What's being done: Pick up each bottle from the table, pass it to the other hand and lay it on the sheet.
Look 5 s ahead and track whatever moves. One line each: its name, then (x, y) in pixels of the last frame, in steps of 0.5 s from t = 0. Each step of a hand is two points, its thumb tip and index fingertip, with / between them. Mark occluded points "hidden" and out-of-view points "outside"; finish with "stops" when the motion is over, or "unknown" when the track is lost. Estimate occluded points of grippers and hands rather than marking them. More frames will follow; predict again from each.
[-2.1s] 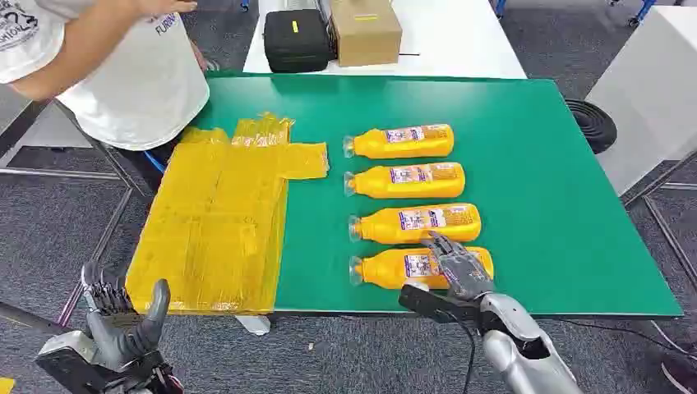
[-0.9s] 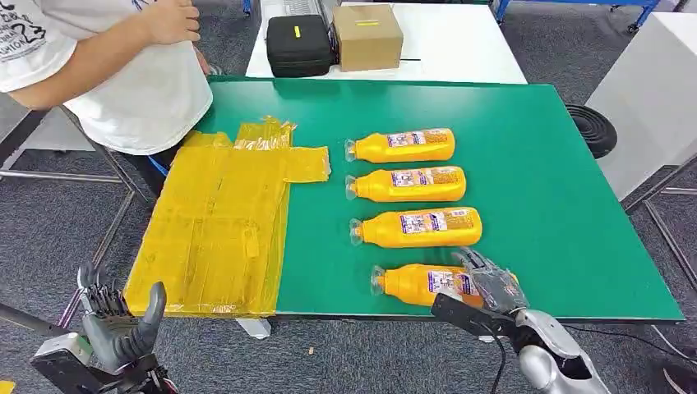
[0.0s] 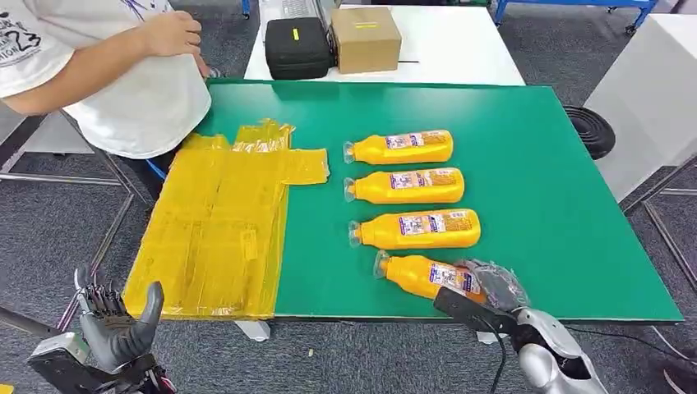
orange juice bottle: (439, 280) (389, 272) (368, 259) (361, 254) (354, 248) (344, 241) (332, 233) (321, 232) (310, 236) (301, 237) (293, 250)
left robot hand: (155, 284)/(81, 269) (157, 281)/(82, 263) (162, 279)/(97, 256) (194, 284)/(150, 240) (226, 290)/(203, 225) (257, 293)/(245, 221) (287, 296)/(278, 225) (300, 285)/(291, 213) (301, 264)/(289, 190) (299, 256)/(276, 195) (294, 266)/(293, 202)
right robot hand: (446, 301)/(456, 263) (412, 301)/(411, 254) (383, 292)/(392, 241) (376, 287)/(386, 235) (369, 282)/(379, 230) (357, 275)/(367, 224) (342, 268)/(351, 218) (330, 268)/(339, 219) (321, 273)/(331, 225) (310, 276)/(323, 228) (305, 287)/(315, 237)
human hand (person's right) on the left: (191, 16)/(199, 28) (192, 16)/(200, 28) (191, 16)/(199, 28) (187, 18)/(196, 30) (183, 19)/(193, 31) (181, 22)/(190, 33) (178, 25)/(187, 36) stops

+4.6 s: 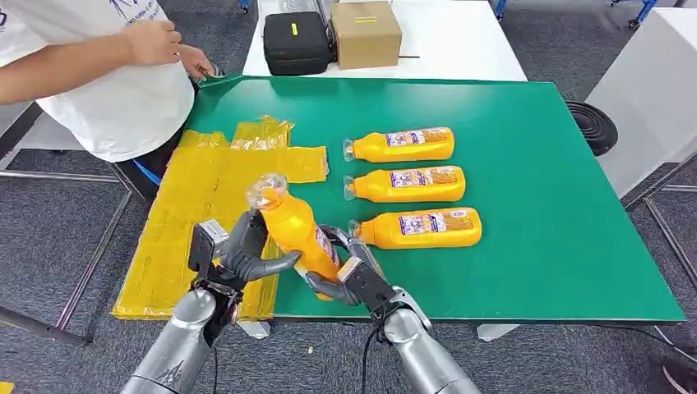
orange juice bottle: (300, 237) (291, 254) (293, 256) (296, 256) (295, 255) (277, 235) (259, 214) (209, 188) (207, 214) (218, 230) (220, 233)
left robot hand: (298, 255)/(272, 198) (293, 268)/(298, 204) (296, 270)/(303, 213) (302, 268)/(304, 224) (302, 264)/(305, 223) (291, 247)/(273, 205) (280, 230)/(242, 186) (232, 209)/(218, 164) (225, 236)/(242, 199) (232, 254)/(255, 222) (235, 259)/(260, 228)
right robot hand: (308, 276)/(321, 229) (305, 289)/(313, 239) (307, 292)/(315, 243) (310, 293)/(320, 245) (310, 292)/(320, 244) (325, 285)/(323, 233) (339, 278)/(327, 223) (358, 271)/(343, 216) (380, 260)/(366, 204) (389, 262)/(374, 204) (392, 263)/(377, 205)
human hand (person's right) on the left: (173, 25)/(181, 37) (176, 25)/(184, 38) (177, 27)/(186, 40) (179, 29)/(186, 41) (186, 32)/(194, 44) (184, 35)/(191, 47) (182, 39)/(188, 51) (181, 42)/(184, 53) (173, 39)/(179, 51) (182, 26)/(188, 38) (201, 33)/(202, 47)
human hand (person's left) on the right: (200, 78)/(212, 74) (202, 77)/(214, 69) (204, 76)/(216, 72) (207, 74)/(218, 76) (207, 74)/(218, 76) (205, 74)/(217, 76) (203, 74)/(217, 75) (202, 77)/(215, 74) (200, 77)/(213, 74) (206, 70)/(217, 70) (209, 54)/(217, 58)

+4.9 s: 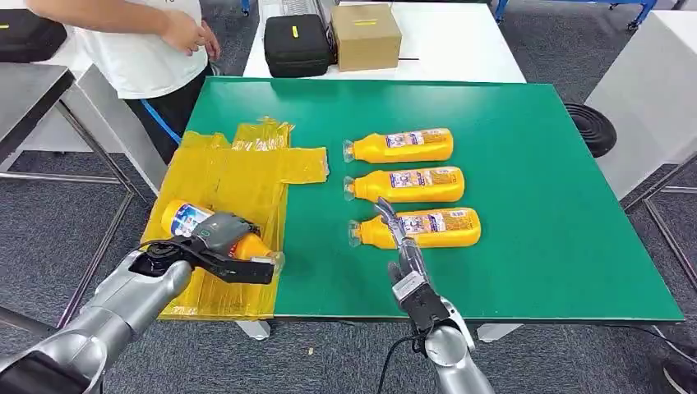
orange juice bottle: (219, 233) (222, 233) (225, 233) (228, 233) (231, 234) (232, 235) (241, 211) (247, 122) stops
orange juice bottle: (417, 226) (417, 226) (417, 226) (417, 226) (417, 226) (417, 226) (417, 226) (417, 226) (420, 230) (426, 253) (424, 249)
left robot hand: (234, 259)/(258, 229) (238, 261)/(266, 228) (242, 263)/(274, 228) (246, 265)/(282, 227) (248, 268)/(287, 225) (253, 271)/(292, 225) (272, 261)/(300, 205) (286, 251)/(289, 187) (277, 266)/(265, 200) (268, 275)/(246, 211) (269, 277)/(247, 212)
right robot hand: (392, 263)/(377, 205) (391, 263)/(376, 206) (391, 263)/(375, 207) (390, 262)/(375, 208) (392, 262)/(376, 207) (392, 267)/(376, 211) (390, 270)/(374, 217) (374, 262)/(377, 209) (393, 253)/(413, 193) (421, 231)/(426, 171) (430, 233)/(436, 177)
human hand (person's right) on the left: (202, 29)/(203, 44) (200, 47)/(199, 60) (199, 65)/(195, 76) (199, 82)/(192, 92) (201, 96)/(192, 104) (191, 163)/(181, 184) (218, 181)/(215, 205) (218, 103)/(229, 119) (357, 193)/(366, 211) (375, 227)/(377, 257) (375, 194)/(372, 216)

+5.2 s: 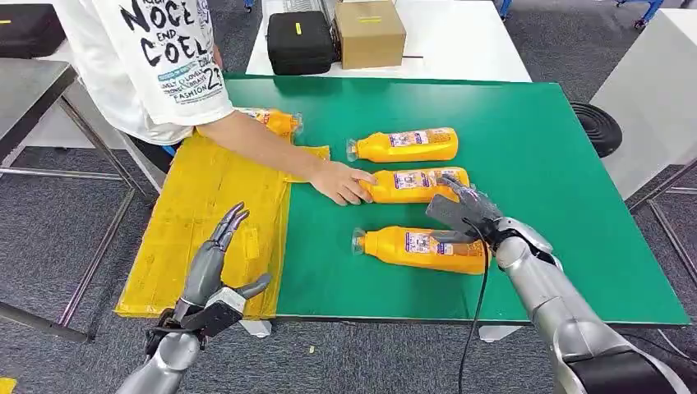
orange juice bottle: (424, 248) (424, 248) (424, 248) (424, 248) (424, 248) (424, 248) (432, 247) (442, 244) stops
left robot hand: (269, 278)/(247, 212) (264, 283)/(239, 218) (260, 288)/(230, 223) (259, 292)/(227, 228) (258, 300)/(227, 235) (258, 306)/(226, 240) (259, 306)/(227, 241) (259, 304)/(227, 239) (259, 302)/(227, 237) stops
right robot hand: (433, 234)/(440, 180) (413, 239)/(419, 182) (393, 245)/(397, 185) (380, 251)/(384, 192) (385, 261)/(394, 206) (401, 268)/(417, 222) (418, 268)/(439, 230) (428, 264)/(453, 227) (431, 261)/(457, 220) (436, 261)/(458, 215) (455, 263)/(478, 217)
human hand (person's right) on the left: (375, 181)/(370, 199) (377, 185)/(370, 203) (379, 190)/(370, 208) (378, 190)/(370, 207) (343, 154)/(344, 170) (265, 109)/(270, 125) (225, 86)/(229, 101) (222, 75)/(225, 89) stops
human hand (person's left) on the right: (216, 64)/(221, 70) outside outside outside (207, 64)/(213, 70) (208, 63)/(213, 68) (211, 62)/(216, 67) (213, 60)/(219, 65) (213, 56)/(219, 62) (212, 53)/(217, 58) (211, 51)/(216, 57)

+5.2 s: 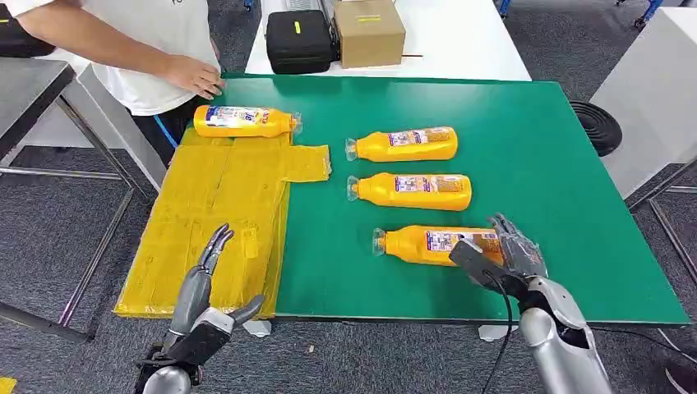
orange juice bottle: (445, 246) (446, 242) (440, 230) (436, 225) (432, 225) (430, 228) (428, 232) (425, 235) (421, 237) (390, 241) (349, 241)
orange juice bottle: (412, 192) (412, 192) (412, 192) (404, 189) (395, 188) (392, 189) stops
left robot hand: (262, 297)/(232, 232) (262, 297)/(233, 232) (262, 298)/(232, 233) (261, 298)/(232, 233) (261, 301)/(232, 235) (260, 304)/(234, 239) (261, 304)/(236, 238) (261, 303)/(237, 237) (260, 303)/(237, 236) (253, 299)/(224, 234) (245, 287)/(220, 224)
right robot hand: (466, 264)/(491, 219) (482, 261)/(503, 212) (475, 249)/(487, 196) (465, 244)/(469, 189) (457, 245)/(457, 191) (456, 248)/(455, 195) (460, 250)/(457, 205) (457, 252)/(454, 211) (453, 255)/(449, 216) (423, 264)/(421, 219) (382, 270)/(382, 219)
human hand (person's right) on the left: (220, 74)/(223, 86) (220, 75)/(223, 86) (222, 75)/(225, 86) (221, 75)/(222, 87) (221, 74)/(221, 86) (221, 70)/(219, 82) (210, 71)/(207, 82) (208, 71)/(205, 82) (209, 70)/(206, 81) (209, 75)/(207, 86) (207, 83)/(206, 94)

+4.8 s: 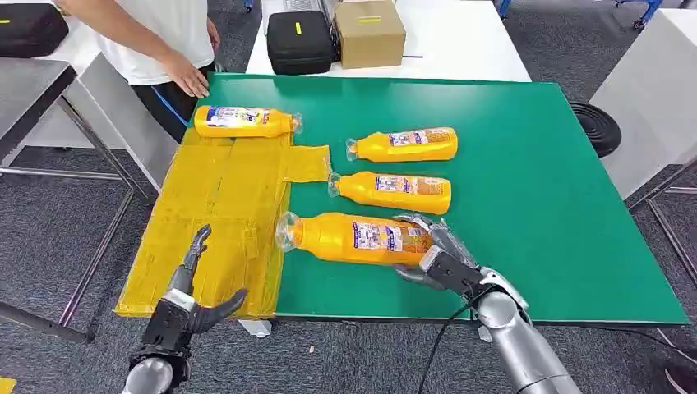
orange juice bottle: (364, 239) (326, 244) (294, 246) (291, 242) (291, 238) (289, 238) (290, 245) (301, 244) (314, 244) (320, 245) (320, 249)
left robot hand: (244, 292)/(208, 229) (246, 280)/(238, 217) (252, 271)/(264, 209) (268, 271)/(273, 210) (277, 265)/(269, 202) (279, 254)/(263, 191) (277, 254)/(264, 186) (287, 260)/(285, 195) (304, 259)/(313, 208) (314, 257)/(321, 208) (316, 260)/(322, 212)
right robot hand: (395, 268)/(395, 218) (361, 273)/(363, 222) (333, 276)/(335, 225) (329, 274)/(332, 223) (326, 274)/(331, 222) (324, 278)/(328, 226) (325, 283)/(329, 231) (330, 283)/(336, 233) (335, 285)/(343, 235) (339, 286)/(347, 237) (337, 285)/(350, 226)
human hand (person's right) on the left: (207, 84)/(207, 95) (206, 83)/(204, 94) (207, 81)/(203, 94) (208, 81)/(204, 94) (201, 88)/(198, 99) (194, 99)/(187, 108) (193, 106)/(186, 115) stops
human hand (person's left) on the right: (210, 45)/(217, 49) (210, 42)/(215, 47) (209, 40)/(215, 45) (210, 43)/(215, 47) (212, 47)/(219, 52) (214, 51)/(223, 56) (215, 56)/(221, 61) stops

